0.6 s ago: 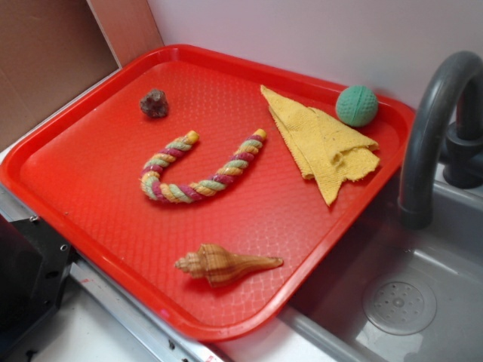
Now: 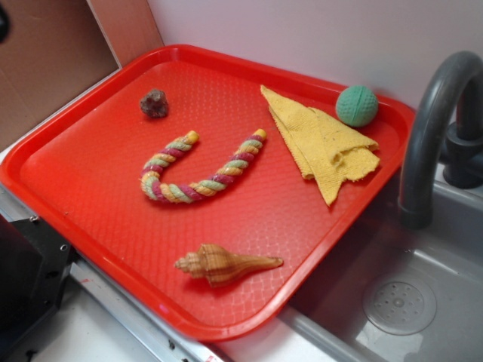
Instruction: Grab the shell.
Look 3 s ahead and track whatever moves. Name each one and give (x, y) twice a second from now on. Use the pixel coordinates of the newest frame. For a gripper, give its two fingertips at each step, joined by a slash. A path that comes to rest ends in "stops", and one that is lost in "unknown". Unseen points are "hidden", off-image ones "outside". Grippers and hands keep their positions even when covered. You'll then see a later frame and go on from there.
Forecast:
robot's right gripper: outside (113, 64)/(138, 91) (183, 129)/(197, 168) (195, 211)/(202, 268) (190, 239)/(201, 299) (197, 267)/(210, 329) (208, 279)/(218, 330)

